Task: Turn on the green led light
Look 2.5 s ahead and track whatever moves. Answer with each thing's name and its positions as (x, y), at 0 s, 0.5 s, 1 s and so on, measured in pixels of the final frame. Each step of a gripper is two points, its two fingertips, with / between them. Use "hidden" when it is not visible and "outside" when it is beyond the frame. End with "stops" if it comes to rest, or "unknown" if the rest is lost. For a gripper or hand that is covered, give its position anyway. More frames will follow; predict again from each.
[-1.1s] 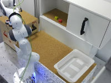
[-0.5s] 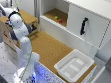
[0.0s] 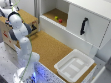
gripper: (11, 16)/(6, 17) (12, 17)/(9, 17) (12, 19)/(12, 19) (14, 22)/(14, 22) (15, 23)/(15, 23) (13, 19)/(13, 19)

